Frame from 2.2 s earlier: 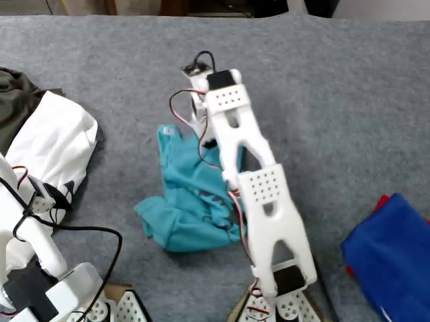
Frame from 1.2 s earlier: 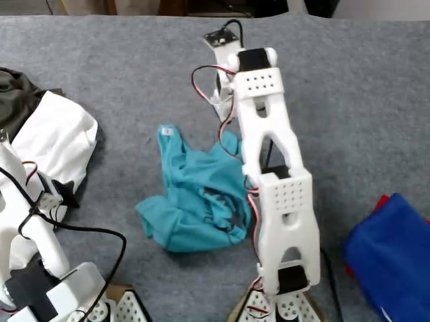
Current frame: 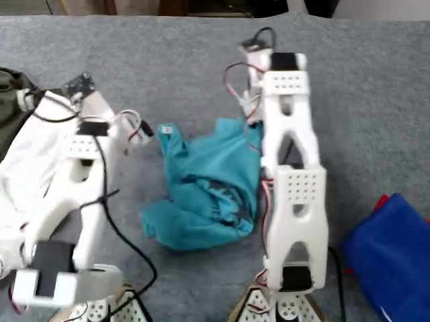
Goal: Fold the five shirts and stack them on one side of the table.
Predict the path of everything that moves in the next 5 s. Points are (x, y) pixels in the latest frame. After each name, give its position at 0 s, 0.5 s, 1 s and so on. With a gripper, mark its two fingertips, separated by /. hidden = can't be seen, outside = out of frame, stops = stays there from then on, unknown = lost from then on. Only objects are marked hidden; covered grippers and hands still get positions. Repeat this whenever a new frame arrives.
teal printed T-shirt: (207, 187) (225, 174) (232, 169) (232, 169) (232, 169) (232, 169) (231, 169) (225, 165) (214, 163) stops
left gripper: (152, 135)/(138, 146) (169, 137)/(165, 139) (175, 125)/(171, 131) (167, 98)/(149, 115) (173, 106)/(158, 120) (179, 114)/(166, 125) (177, 118)/(171, 123) (156, 111)/(151, 115) (123, 128)/(118, 131) (116, 132)/(111, 135) (116, 132)/(111, 135)
right gripper: (253, 125)/(259, 125) (302, 128)/(308, 130) (333, 133)/(341, 135) (282, 107)/(304, 111) (288, 108)/(309, 112) (294, 109)/(315, 113) (296, 109)/(316, 113) (296, 109)/(316, 113) (284, 109)/(304, 113) (273, 130)/(291, 132) (263, 156)/(279, 156)

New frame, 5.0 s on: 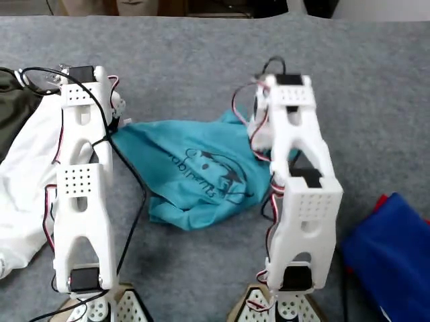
teal printed T-shirt: (212, 163) (210, 171) (215, 179) (216, 181) (216, 181) (216, 180) (216, 180) (216, 180) (217, 179) (218, 177) (219, 175)
left gripper: (116, 132)/(111, 135) (114, 131)/(110, 135) (112, 130)/(97, 141) stops
right gripper: (263, 156)/(279, 156) (266, 190)/(274, 187) (268, 176)/(286, 171) (273, 162)/(292, 159) (278, 149)/(297, 148) (283, 135)/(301, 138) (280, 132)/(297, 135) (280, 132)/(292, 134) (283, 128)/(290, 129) (282, 120)/(289, 121) (281, 111)/(288, 112)

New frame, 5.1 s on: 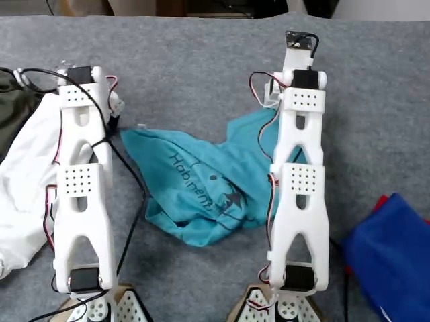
teal printed T-shirt: (219, 174) (219, 174) (219, 174) (219, 174) (219, 175) (216, 159) (213, 139) (223, 102) (259, 151) (268, 153) (274, 158)
left gripper: (115, 131)/(97, 143) (143, 119)/(118, 131) (137, 131)/(116, 138) (140, 128)/(120, 136) (131, 133)/(124, 136) (125, 109)/(119, 111) (120, 78)/(113, 81) (118, 38)/(111, 37) (70, 93)/(59, 93) (68, 109)/(59, 108) (66, 114)/(56, 114)
right gripper: (281, 109)/(288, 111) (282, 109)/(289, 111) (282, 109)/(289, 111) (282, 109)/(289, 111) (282, 109)/(289, 111) (290, 86)/(297, 87) (300, 57)/(308, 56) (335, 7)/(344, 4) (408, 62)/(425, 59) (423, 55)/(428, 60) (429, 57)/(429, 66)

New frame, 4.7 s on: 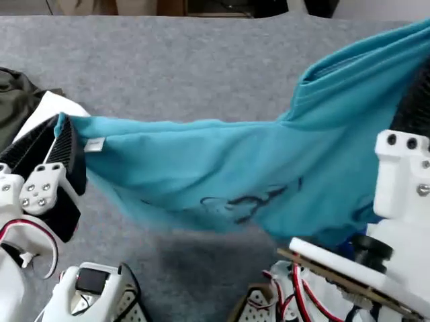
teal printed T-shirt: (272, 154) (275, 160) (262, 190) (258, 167) (252, 151) (244, 145) (235, 140) (233, 147) (236, 162) (239, 172) (239, 175)
left gripper: (67, 115)/(58, 115) (64, 113)/(55, 113) (45, 139)/(34, 138) (58, 121)/(48, 121) (75, 108)/(65, 108) (96, 101)/(88, 102) (117, 94)/(111, 96) (130, 111)/(124, 113) (139, 143)/(132, 144) (144, 170)/(137, 171) (142, 179)/(136, 180)
right gripper: (429, 52)/(429, 60) (429, 60)/(429, 70) (429, 138)/(429, 148) (401, 60)/(410, 60) (371, 16)/(383, 11) (337, 23)/(347, 19) (304, 30)/(311, 26) (294, 61)/(300, 58) (301, 108)/(307, 106) (311, 162)/(318, 159) (310, 201)/(316, 198)

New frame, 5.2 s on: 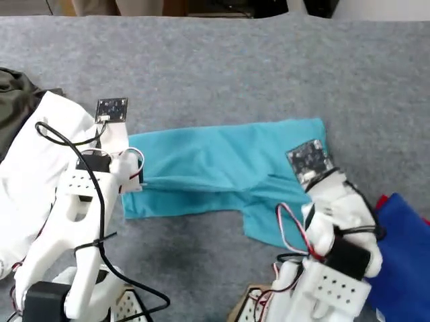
left gripper: (141, 182)/(135, 184) (139, 192)/(133, 193) (141, 199)/(135, 200) (145, 205)/(135, 206) (145, 199)/(121, 200) (134, 156)/(108, 161) (151, 157)/(131, 163) (151, 159)/(132, 165) stops
right gripper: (310, 216)/(316, 213) (312, 223)/(318, 221) (313, 225)/(319, 222) (313, 225)/(321, 221) (311, 226)/(328, 217) (304, 220)/(325, 212) (297, 207)/(319, 201) (290, 213)/(311, 206) (282, 219)/(304, 211) (279, 230)/(299, 220) (279, 242)/(294, 230)

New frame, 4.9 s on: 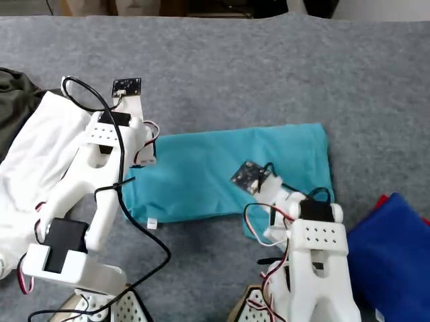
left gripper: (152, 161)/(133, 167) (149, 160)/(131, 166) (143, 158)/(124, 165) (142, 158)/(123, 165) (142, 158)/(123, 165) (142, 158)/(123, 165) (142, 158)/(123, 164) (142, 158)/(123, 164) (141, 145)/(123, 149) (141, 147)/(127, 152) (134, 148)/(128, 152)
right gripper: (277, 240)/(295, 229) (288, 237)/(300, 224) (301, 216)/(314, 204) (302, 231)/(316, 219) (296, 249)/(306, 234) (304, 242)/(315, 229) (306, 246)/(315, 231) (299, 252)/(306, 237) (316, 182)/(326, 169) (304, 143)/(315, 133) (305, 140)/(311, 135)

